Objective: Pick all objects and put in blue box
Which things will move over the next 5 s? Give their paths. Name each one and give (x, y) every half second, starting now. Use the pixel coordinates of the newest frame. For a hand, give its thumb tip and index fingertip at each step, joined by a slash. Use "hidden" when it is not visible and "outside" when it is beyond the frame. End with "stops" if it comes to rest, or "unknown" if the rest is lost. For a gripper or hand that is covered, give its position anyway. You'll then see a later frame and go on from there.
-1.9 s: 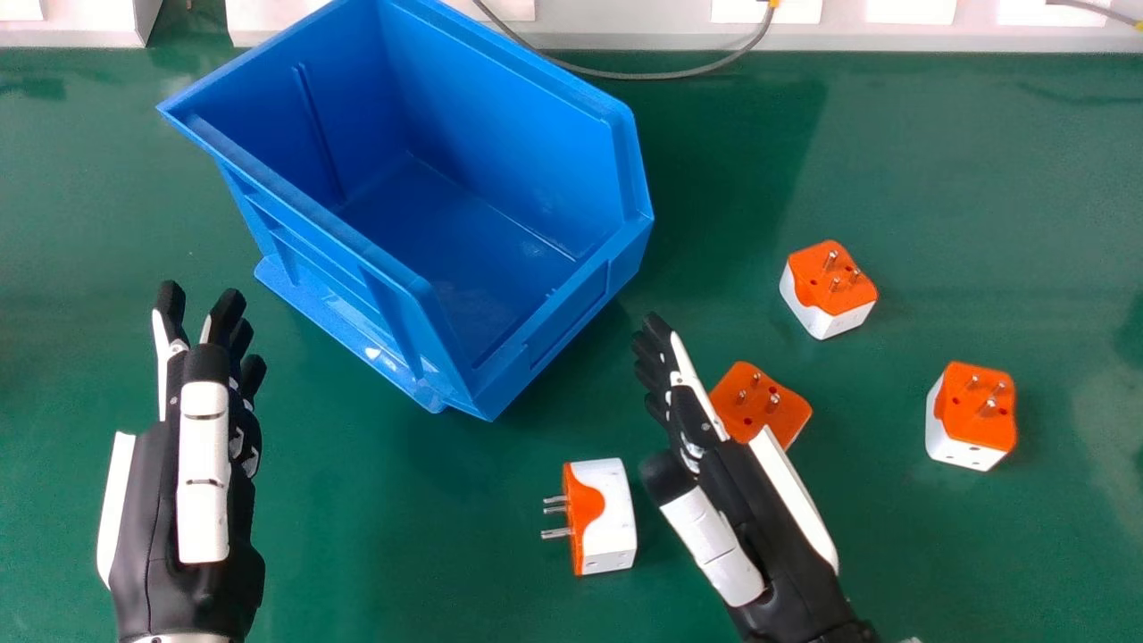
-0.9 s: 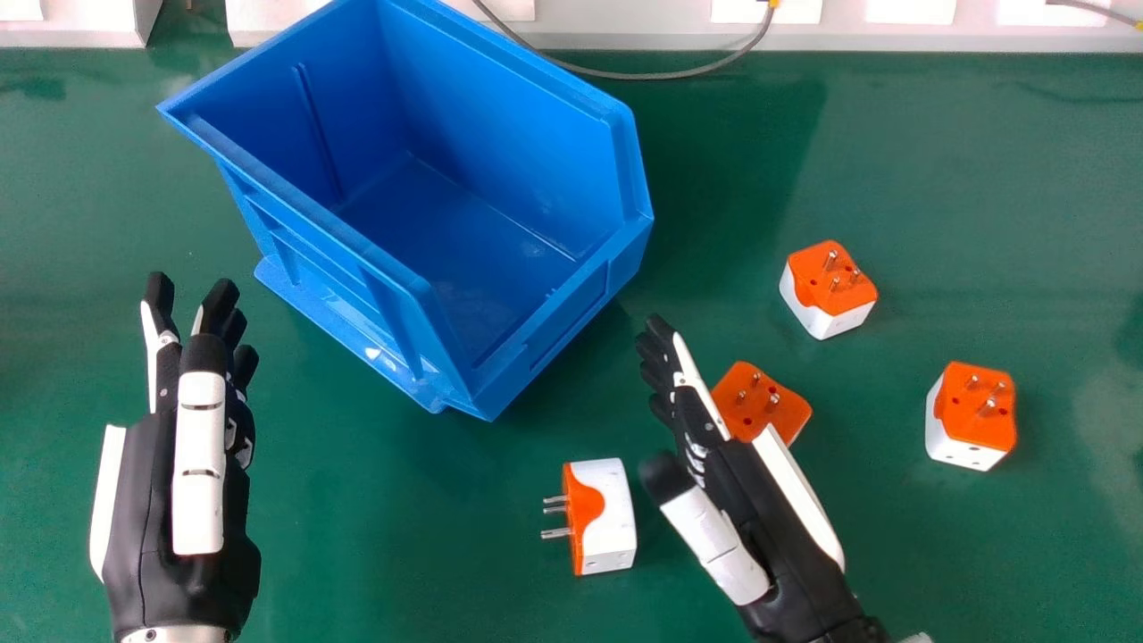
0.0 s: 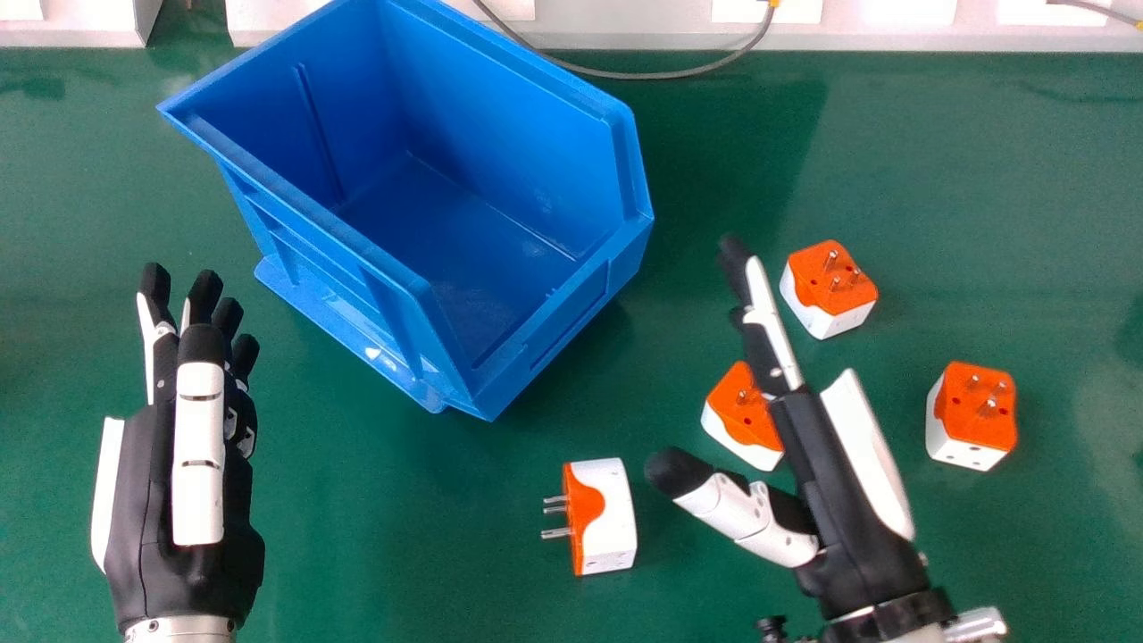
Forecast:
left robot hand: (202, 330)/(155, 270) (206, 333)/(154, 273) (211, 330)/(152, 269) (211, 324)/(153, 264) (208, 322)/(149, 261) (204, 321)/(143, 259) (200, 320)/(138, 257) (192, 316)/(136, 253) (182, 310)/(131, 248) (188, 309)/(128, 248) (205, 313)/(127, 254)
right robot hand: (657, 466)/(729, 245) (690, 469)/(790, 260) (694, 465)/(782, 308) (700, 456)/(785, 330) (701, 462)/(779, 336) (701, 472)/(768, 341) (700, 482)/(757, 347) (713, 481)/(762, 349) (730, 474)/(771, 365) (742, 477)/(778, 383) (750, 489)/(782, 397)

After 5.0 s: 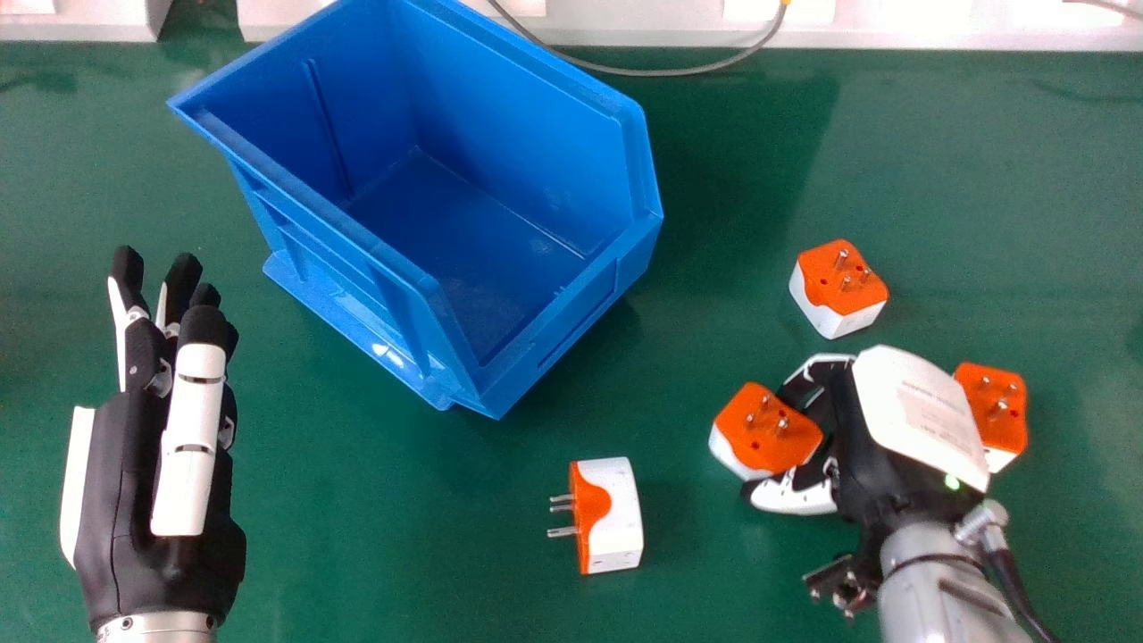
orange and white plug adapter: (764, 434) (729, 407) (723, 311) (623, 195) (509, 127) (477, 143) (464, 202) (451, 261) (442, 300) stops
left robot hand: (205, 313)/(127, 254) (204, 313)/(129, 254) (205, 318)/(130, 257) (214, 316)/(132, 255) (212, 321)/(130, 259) (218, 332)/(136, 270) (220, 330)/(139, 268) (222, 328)/(143, 266) (225, 325)/(144, 263) (225, 320)/(140, 259) (222, 313)/(136, 252)
right robot hand: (750, 489)/(782, 397) (697, 445)/(734, 341) (691, 359)/(725, 245) (591, 246)/(618, 116) (484, 171)/(491, 43) (450, 179)/(454, 71) (436, 174)/(451, 44) (423, 169)/(448, 16) (461, 218)/(491, 38) (550, 426)/(579, 239) (581, 566)/(595, 389)

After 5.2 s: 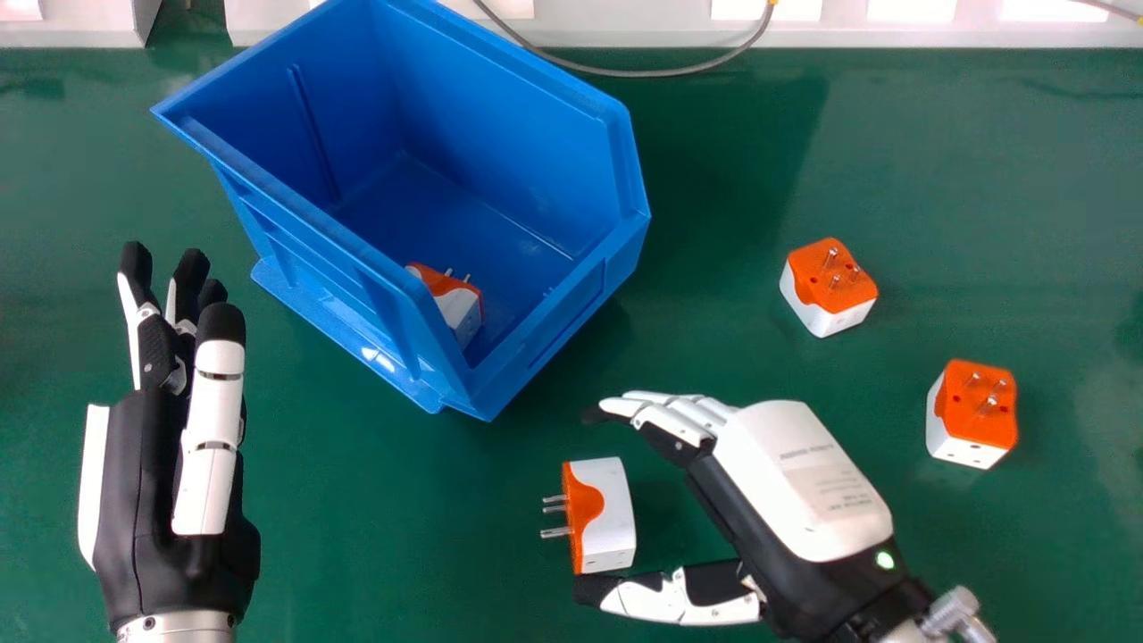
orange and white plug adapter: (597, 516) (597, 516) (597, 516) (600, 497) (609, 476) (625, 479) (624, 359) (610, 232) (563, 203) (516, 175) (479, 154)
left robot hand: (222, 309)/(136, 248) (220, 307)/(134, 245) (214, 304)/(134, 241) (209, 295)/(129, 232) (204, 289)/(124, 226) (214, 286)/(129, 222) (218, 284)/(131, 221) (218, 285)/(131, 223) (209, 300)/(125, 240) (200, 315)/(119, 256) (195, 326)/(115, 268)
right robot hand: (582, 589)/(588, 416) (570, 568)/(571, 411) (580, 581)/(579, 429) (579, 555)/(573, 413) (592, 545)/(573, 420) (603, 550)/(589, 432) (596, 438)/(580, 306) (579, 317)/(559, 174) (543, 285)/(512, 153) (507, 254)/(466, 131) (479, 230)/(429, 117)

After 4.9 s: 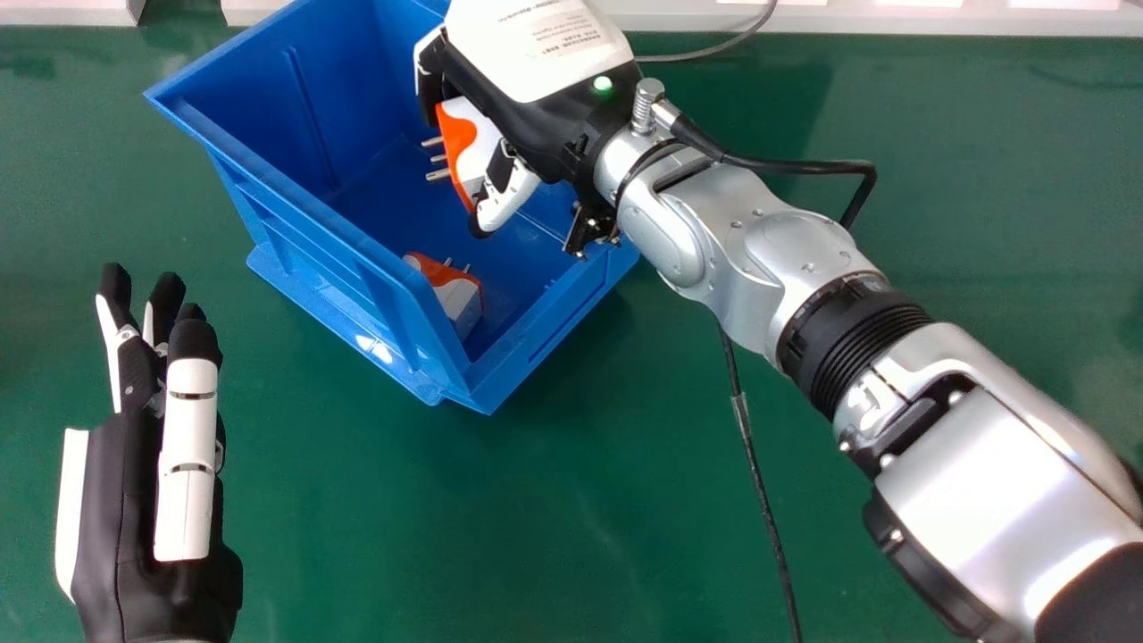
orange and white plug adapter: (479, 152) (481, 162) (483, 171) (429, 176) (409, 163) stops
left robot hand: (193, 327)/(114, 270) (203, 320)/(118, 262) (214, 314)/(121, 253) (219, 308)/(126, 247) (225, 300)/(130, 239) (227, 292)/(129, 229) (227, 287)/(133, 223) (227, 287)/(135, 221) (224, 291)/(133, 226) (219, 290)/(128, 225) (216, 285)/(124, 219)
right robot hand: (479, 229)/(429, 114) (482, 237)/(433, 126) (485, 245)/(437, 137) (465, 245)/(406, 84) (478, 235)/(427, 64) (554, 244)/(540, 56) (689, 368)/(739, 169) (809, 417)/(888, 241) (896, 435)/(984, 285) (929, 442)/(1010, 306) (938, 447)/(1010, 318)

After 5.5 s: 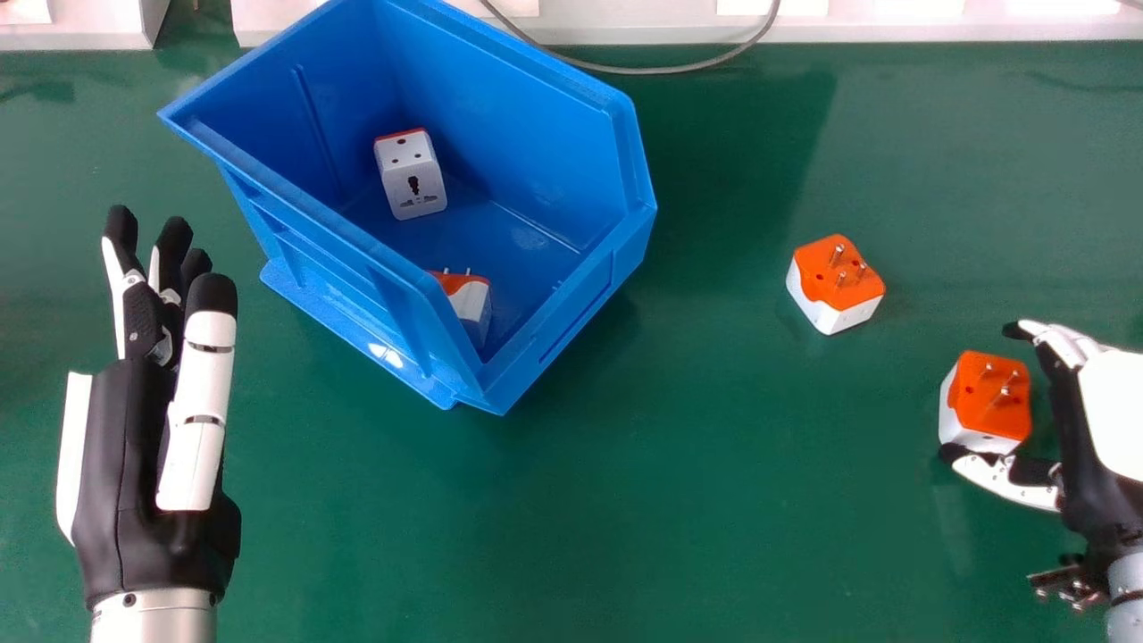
orange and white plug adapter: (984, 404) (979, 400) (978, 396) (992, 393) (987, 399) (905, 407) (752, 372) (621, 282) (489, 193) (458, 191) (460, 213)
left robot hand: (212, 280)/(120, 213) (210, 274)/(118, 207) (206, 268)/(114, 200) (201, 261)/(107, 193) (212, 263)/(115, 195) (234, 267)/(128, 199) (243, 270)/(132, 200) (242, 275)/(130, 205) (241, 280)/(129, 211) (247, 294)/(136, 227) (250, 301)/(136, 235)
right robot hand: (947, 452)/(1009, 330) (940, 450)/(978, 339) (939, 449)/(956, 347) (961, 453)/(965, 349) (948, 455)/(964, 352) (862, 475)/(880, 349) (716, 450)/(725, 300) (597, 357)/(586, 218) (479, 264)/(446, 136) (455, 258)/(411, 137) (463, 279)/(411, 163)

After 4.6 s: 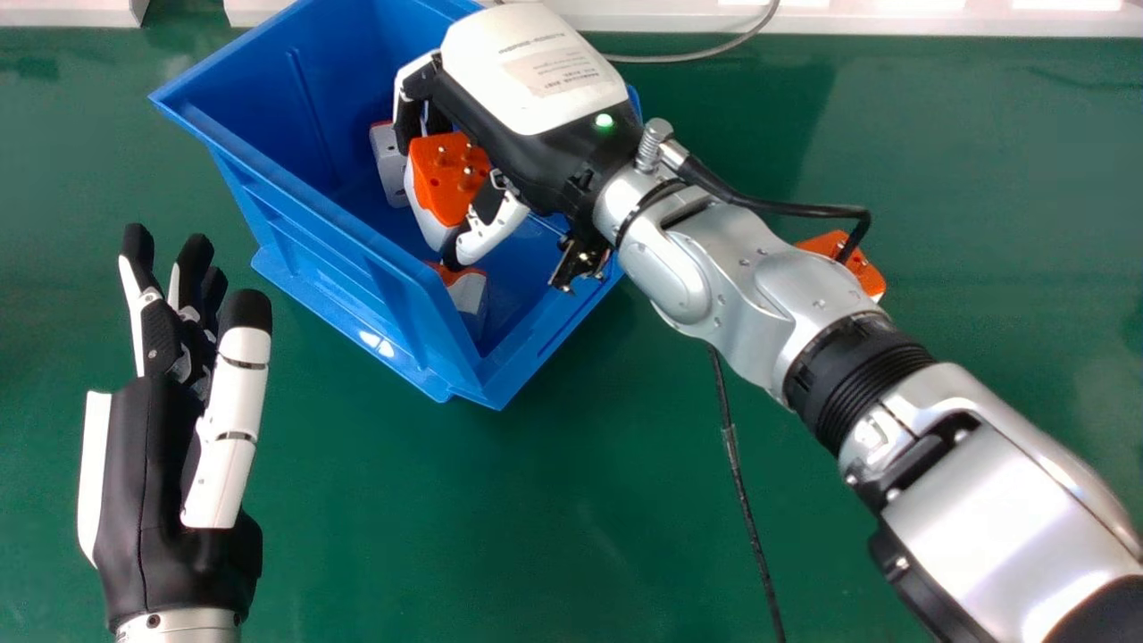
orange and white plug adapter: (452, 191) (463, 218) (452, 234) (473, 221) stops
left robot hand: (248, 296)/(138, 230) (250, 302)/(136, 236) (243, 298)/(129, 236) (245, 288)/(130, 221) (241, 270)/(127, 200) (250, 280)/(137, 212) (254, 286)/(142, 219) (253, 284)/(140, 217) (250, 279)/(134, 210) (243, 276)/(128, 206) (234, 279)/(123, 209)
right robot hand: (450, 257)/(404, 138) (466, 284)/(413, 170) (463, 293)/(398, 161) (470, 284)/(388, 71) (482, 257)/(411, 39) (656, 316)/(667, 92) (772, 334)/(824, 136) (801, 327)/(852, 164) (797, 327)/(840, 187) (798, 339)/(834, 212) (798, 332)/(834, 209)

